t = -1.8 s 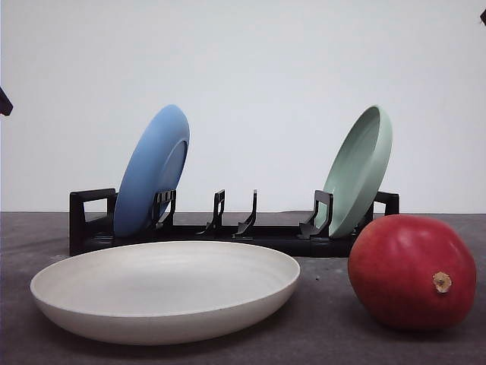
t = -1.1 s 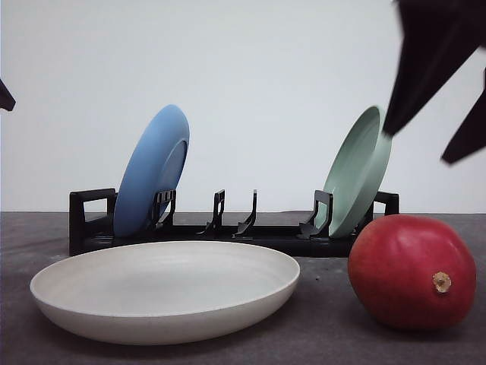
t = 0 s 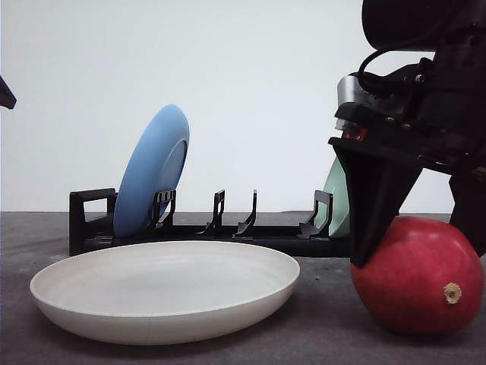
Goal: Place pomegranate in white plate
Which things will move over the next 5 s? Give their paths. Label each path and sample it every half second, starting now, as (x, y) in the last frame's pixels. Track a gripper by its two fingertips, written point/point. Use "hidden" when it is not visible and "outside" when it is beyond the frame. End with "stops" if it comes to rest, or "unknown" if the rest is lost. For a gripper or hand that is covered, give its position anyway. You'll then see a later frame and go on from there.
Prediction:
red pomegranate: (417, 275) (325, 263) (226, 249) (184, 249) stops
robot's left gripper: outside/(4, 106) outside/(4, 106) outside/(4, 106) outside/(4, 106) outside/(4, 106) outside/(4, 107) outside/(4, 107) outside outside outside outside
robot's right gripper: (372, 282)/(430, 300) (270, 188)/(319, 209) (141, 232)/(193, 248) (126, 253)/(191, 270) (124, 202)/(200, 219) (238, 128)/(291, 159) (401, 145)/(452, 176) (450, 166)/(452, 167) stops

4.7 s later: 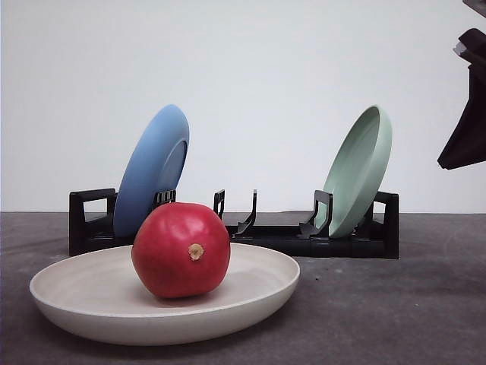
robot's right gripper: (448, 164)/(450, 164) (448, 164)/(450, 164) (448, 164)/(450, 164) (455, 147)/(456, 148) outside outside stops

